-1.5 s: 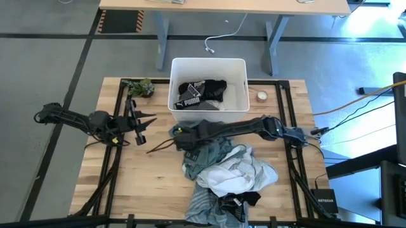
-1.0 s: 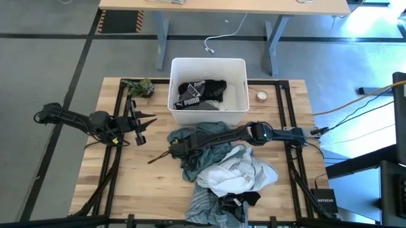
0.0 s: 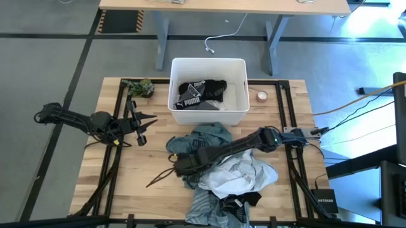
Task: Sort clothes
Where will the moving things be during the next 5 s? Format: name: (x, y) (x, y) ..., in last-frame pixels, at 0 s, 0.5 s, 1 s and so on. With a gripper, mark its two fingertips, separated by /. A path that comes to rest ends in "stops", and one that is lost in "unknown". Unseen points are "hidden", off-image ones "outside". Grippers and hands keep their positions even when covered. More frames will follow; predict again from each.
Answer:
teal shirt: (200, 151) (197, 136) (193, 121) (197, 105) (207, 89) (213, 85) (211, 95) (210, 100) stops
robot's right gripper: (192, 160)/(192, 158) (189, 137)/(190, 136) (195, 103)/(197, 101) (204, 60)/(206, 58) (227, 19)/(230, 18) (217, 44)/(220, 43) (207, 71)/(215, 65) (208, 126)/(213, 114) (213, 141)/(214, 131) (216, 124)/(216, 117) (207, 97)/(214, 89)

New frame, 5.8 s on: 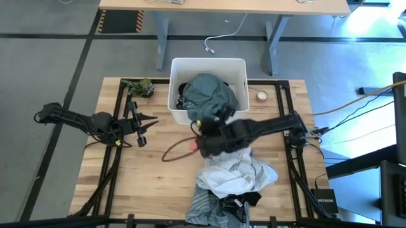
teal shirt: (209, 99) (209, 98) (209, 98) (209, 98) (207, 92) stops
robot's right gripper: (206, 124)/(212, 113) (215, 138)/(221, 129) (204, 129)/(210, 123) (196, 122)/(197, 122) (197, 87)/(198, 86) (200, 74)/(205, 70) (200, 95)/(209, 87) (195, 127)/(201, 116) (194, 154)/(196, 144) (195, 149)/(196, 139) (196, 148)/(196, 146)

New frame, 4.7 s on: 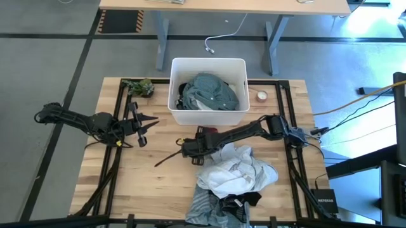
red sock: (205, 138) (205, 139) (195, 144) (192, 123) (206, 85) hidden (209, 104) stops
robot's right gripper: (195, 149)/(197, 140) (195, 149)/(195, 148) (188, 145)/(188, 145) (187, 119)/(187, 119) (208, 83)/(208, 83) (207, 93)/(213, 88) (201, 135)/(206, 125) (200, 155)/(203, 146) (209, 154)/(212, 146) (225, 148)/(230, 141) (205, 155)/(209, 147)

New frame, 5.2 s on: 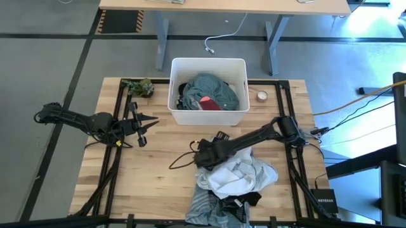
red sock: hidden hidden hidden (230, 154) (230, 154) hidden hidden hidden hidden (206, 101) (203, 90)
white shirt: (235, 170) (236, 170) (240, 173) (246, 176) (246, 176) stops
robot's right gripper: (210, 153)/(214, 145) (218, 147)/(219, 147) (235, 147)/(235, 147) (261, 164)/(262, 164) (238, 163)/(245, 157) (219, 148)/(227, 141) (220, 153)/(226, 146) (221, 149)/(222, 149) (208, 140)/(208, 139) (202, 105)/(203, 104) (204, 88)/(207, 85)

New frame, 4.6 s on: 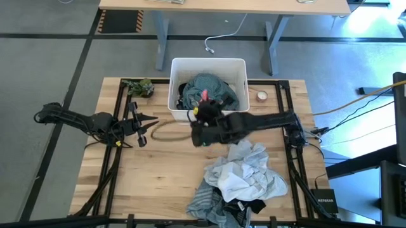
red sock: (206, 101) (201, 91) (192, 96) stops
black underwear: (242, 207) (242, 207) (242, 207) (242, 207) (242, 207) (241, 207) (241, 206) (240, 206) (214, 178) (188, 150) (190, 120)
robot's right gripper: (204, 98)/(205, 97) (203, 90)/(208, 85) (207, 118)/(213, 108) (214, 167)/(219, 155) (224, 197)/(230, 185) (227, 212)/(232, 202) (229, 204)/(233, 197) (222, 206)/(222, 205) (198, 186)/(198, 186) (185, 139)/(186, 138) (197, 61)/(198, 60)

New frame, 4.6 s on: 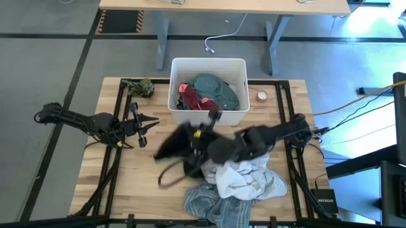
white shirt: (244, 172) (244, 172) (244, 172) (244, 172) (244, 172) (244, 172) (244, 172) (245, 170) (241, 169) (231, 162) (197, 132)
black underwear: (183, 144) (192, 114) (201, 83) (209, 84) (215, 91) (218, 94) stops
blue striped garment: (222, 201) (222, 201) (222, 201) (222, 201) (222, 201) (222, 201) (222, 201) (222, 201) (222, 200) (223, 197) (225, 193)
robot's right gripper: (184, 127)/(185, 126) (206, 43)/(207, 43) (212, 31)/(213, 31) (210, 60)/(217, 55) (216, 102)/(225, 92) (222, 154)/(228, 142) (224, 183)/(230, 172) (222, 170)/(228, 161) (223, 165)/(224, 164) (199, 158)/(200, 157) (188, 118)/(189, 116)

